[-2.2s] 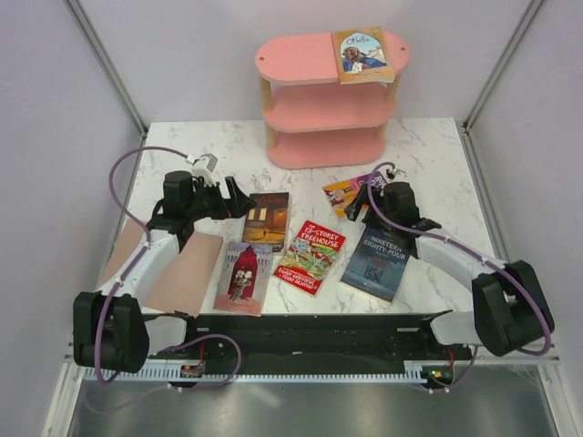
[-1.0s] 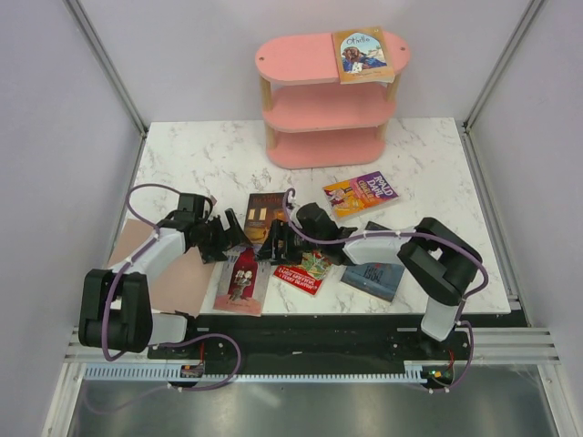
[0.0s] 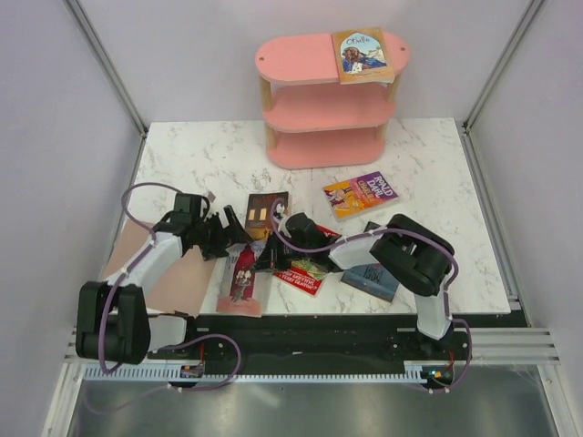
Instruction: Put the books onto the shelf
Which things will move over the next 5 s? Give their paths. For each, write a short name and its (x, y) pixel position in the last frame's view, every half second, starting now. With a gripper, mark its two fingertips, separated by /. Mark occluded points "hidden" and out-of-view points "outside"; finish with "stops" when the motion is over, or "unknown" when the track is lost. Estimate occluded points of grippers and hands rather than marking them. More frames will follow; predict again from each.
pink book with red curtain cover: (243, 278) (253, 250) (260, 229) (266, 208) (290, 187) (306, 175) (315, 175) (329, 173) (316, 167) (308, 136) (321, 94)
robot's left gripper: (229, 252)/(251, 239) (231, 227)/(251, 220) (256, 222)/(257, 221) (262, 199)/(262, 199) (294, 183)/(294, 183) (303, 162)/(304, 162) (317, 170)/(317, 170) (314, 178)/(317, 169) (276, 192)/(285, 182) (273, 220)/(284, 212) (273, 237)/(284, 228)
robot's right gripper: (253, 270)/(253, 270) (267, 242)/(267, 242) (266, 223)/(266, 223) (290, 213)/(300, 216) (309, 216)/(317, 225) (316, 218)/(323, 228) (314, 209)/(320, 218) (323, 208)/(323, 208) (319, 188)/(319, 188) (310, 184)/(310, 184) (342, 105)/(342, 105)

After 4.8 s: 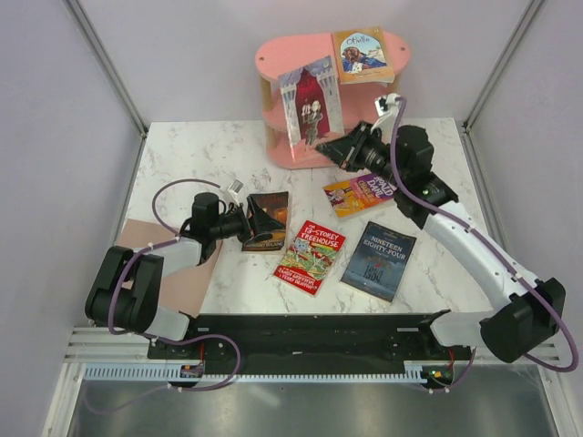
pink book with red curtain cover: (312, 108) (334, 76) (357, 44) (365, 39) (363, 47) (362, 45) (362, 44) (362, 43) (361, 52) (363, 56) (363, 59)
robot's left gripper: (272, 234)/(284, 225) (274, 240)/(285, 231) (275, 243)/(286, 234) stops
robot's right gripper: (319, 147)/(319, 147) (350, 68)/(350, 68) (369, 63)/(369, 63) (370, 63)/(370, 63) (372, 66)/(373, 71) (375, 71)/(375, 71) (376, 66)/(376, 66) (369, 67)/(369, 67) (369, 61)/(371, 72) (371, 64)/(374, 75) (368, 84)/(371, 95)

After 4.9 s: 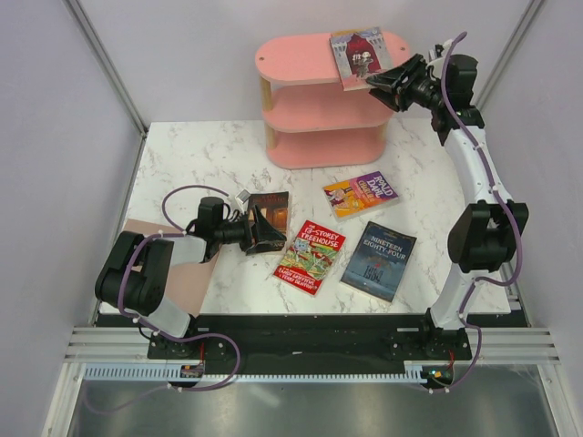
robot's left gripper: (274, 247)/(285, 238) (274, 248)/(285, 238) (274, 248)/(285, 239) (274, 249)/(285, 240) (274, 249)/(285, 240) (273, 250)/(285, 241) (273, 251)/(285, 241) (273, 250)/(285, 241) (278, 245)/(293, 238) (286, 249)/(304, 242) (289, 251)/(307, 244)
robot's right gripper: (369, 80)/(372, 91) (360, 85)/(364, 97) (348, 99)/(348, 99) (338, 102)/(338, 102) (342, 90)/(342, 90) (341, 91)/(341, 91) (352, 92)/(352, 92) (357, 97)/(357, 97) (345, 213)/(358, 221) (321, 252)/(334, 260) (319, 246)/(325, 250)

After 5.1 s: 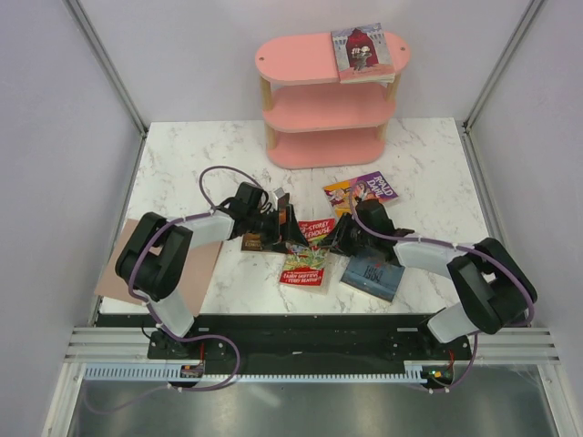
red 13-Storey Treehouse book: (307, 253) (306, 249) (308, 230) (320, 207) (333, 188) (338, 187) (341, 191) (339, 188) (329, 148) (345, 59) (355, 46)
robot's left gripper: (289, 251)/(308, 245) (286, 248)/(306, 244) (301, 226)/(302, 226) (314, 209)/(316, 208) (328, 183)/(329, 182) (332, 182)/(333, 181) (336, 190)/(337, 189) (329, 193)/(333, 186) (289, 196)/(299, 193) (285, 215)/(297, 212) (285, 221)/(297, 217)
robot's right gripper: (319, 245)/(323, 248) (317, 240)/(317, 240) (318, 222)/(318, 222) (329, 214)/(341, 224) (349, 225)/(355, 239) (348, 218)/(352, 232) (352, 217)/(352, 220) (350, 208)/(351, 210) (343, 170)/(345, 171) (361, 74)/(363, 76) (370, 56)/(371, 58)

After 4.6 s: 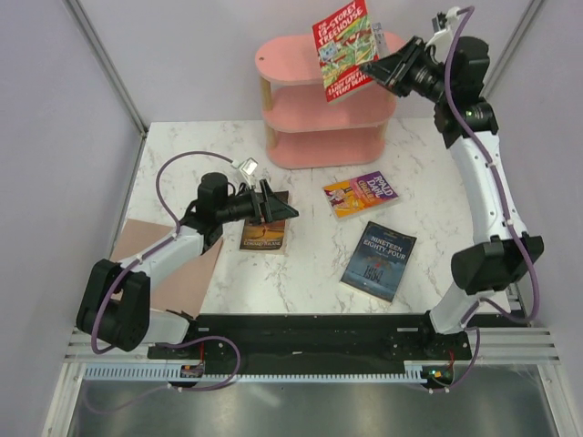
red 13-Storey Treehouse book: (347, 50) (355, 46) (364, 42) (367, 40) (364, 44) (366, 48) stops
robot's left gripper: (285, 215)/(297, 212) (285, 221)/(297, 218) (284, 224)/(297, 221) (285, 225)/(297, 221) (285, 225)/(297, 221) (285, 226)/(297, 222) (285, 226)/(297, 222) (285, 228)/(297, 224) stops
robot's right gripper: (363, 68)/(365, 70) (370, 57)/(371, 59) (386, 51)/(386, 53) (383, 52)/(383, 55) (381, 57)/(382, 60) (384, 41)/(385, 61) (386, 50)/(392, 70) (393, 68)/(407, 86) (405, 62)/(416, 74) (400, 67)/(404, 70) (398, 66)/(401, 69)

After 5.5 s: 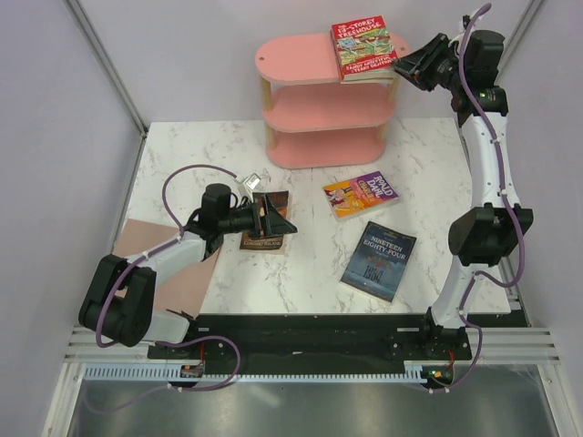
dark blue Nineteen Eighty-Four book: (379, 261) (379, 261) (379, 261) (377, 261) (371, 257) (371, 257) (371, 255) (370, 248) (369, 239) (368, 249) (373, 259)
robot's left gripper: (283, 233)/(296, 229) (298, 233)/(313, 231) (332, 253)/(347, 248) (347, 259)/(363, 254) (353, 259)/(367, 254) (353, 261)/(368, 256) (354, 259)/(369, 254) (328, 240)/(344, 235) (342, 249)/(351, 242) (349, 254)/(353, 244) (352, 262)/(359, 255)
robot's right gripper: (394, 63)/(398, 68) (406, 139)/(427, 156) (382, 242)/(397, 264) (392, 257)/(410, 279) (385, 254)/(395, 267) (384, 244)/(394, 256) (374, 252)/(375, 253) (372, 232)/(372, 232) (368, 220)/(368, 220) (365, 252)/(368, 255) (371, 260)/(382, 270)

